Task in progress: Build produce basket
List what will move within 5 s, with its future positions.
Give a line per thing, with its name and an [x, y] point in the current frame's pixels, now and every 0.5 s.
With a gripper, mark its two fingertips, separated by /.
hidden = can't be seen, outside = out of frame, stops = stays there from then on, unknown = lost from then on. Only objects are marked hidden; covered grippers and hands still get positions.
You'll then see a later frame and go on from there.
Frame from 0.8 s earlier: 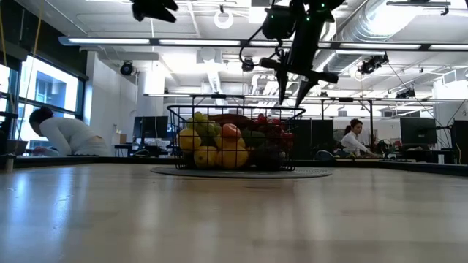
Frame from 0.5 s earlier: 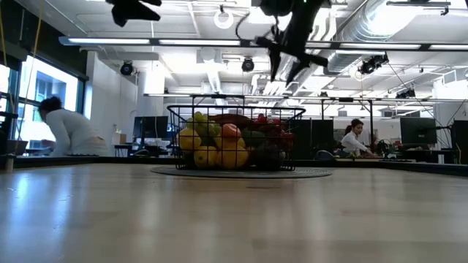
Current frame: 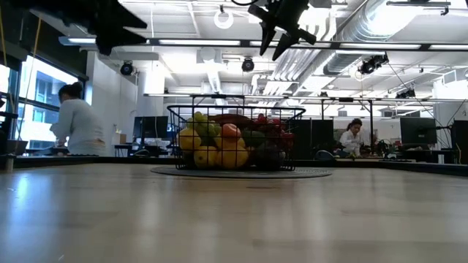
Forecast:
robot's left gripper: [147, 40]/[148, 28] [132, 65]/[134, 53] [125, 75]/[126, 63] [128, 80]/[125, 65] [126, 77]/[120, 59] [126, 76]/[120, 60] [127, 81]/[121, 66] stops
robot's right gripper: [262, 55]/[272, 60] [265, 58]/[276, 62] [266, 54]/[276, 58] [292, 12]/[300, 17] [332, 13]/[339, 20] [340, 35]/[344, 44] [343, 50]/[343, 61] [358, 52]/[355, 64] [365, 66]/[360, 77] [369, 70]/[363, 82] [368, 69]/[364, 83]

